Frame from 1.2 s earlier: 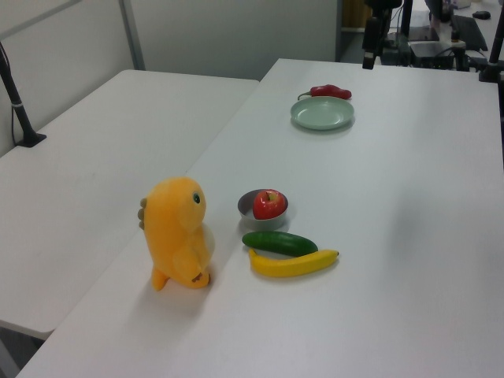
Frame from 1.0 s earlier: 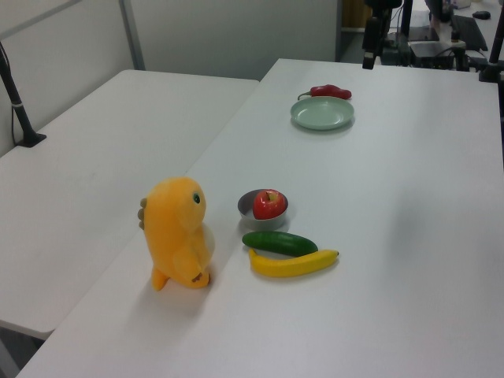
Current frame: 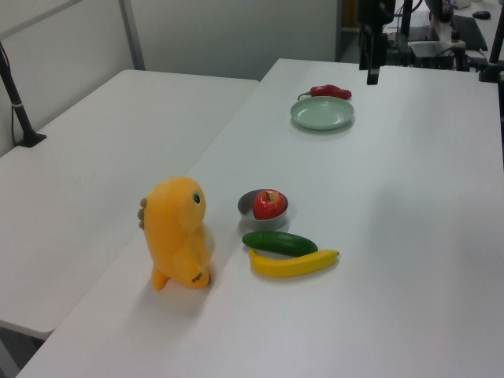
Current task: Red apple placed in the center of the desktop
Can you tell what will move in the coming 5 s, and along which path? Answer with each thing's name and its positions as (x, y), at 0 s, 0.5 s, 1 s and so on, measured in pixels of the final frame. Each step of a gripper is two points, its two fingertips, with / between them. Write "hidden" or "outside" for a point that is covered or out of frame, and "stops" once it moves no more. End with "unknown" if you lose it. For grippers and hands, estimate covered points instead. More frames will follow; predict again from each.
red apple: (269, 206) (269, 206) (269, 206) (269, 206) (269, 206) (267, 206) (262, 202) (265, 178) (302, 130) (345, 108) (377, 110)
gripper: (364, 71)/(372, 85) (326, 99)/(337, 116) (302, 135)/(314, 155) (285, 169)/(298, 191) (272, 188)/(283, 212) (266, 195)/(274, 215) (266, 196)/(272, 213) (262, 171)/(268, 188) (302, 114)/(307, 130) (355, 82)/(356, 94) (386, 100)/(385, 112)

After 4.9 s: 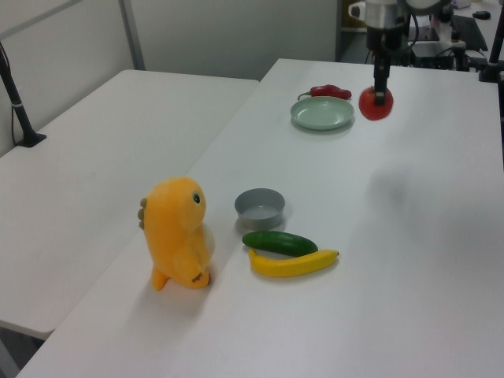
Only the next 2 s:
red apple: (376, 103) (383, 135) (384, 150) (386, 154) (388, 155)
gripper: (380, 93)/(379, 104) (388, 127)/(387, 138) (388, 144)/(386, 156) (388, 137)/(383, 154) (375, 80)/(364, 95)

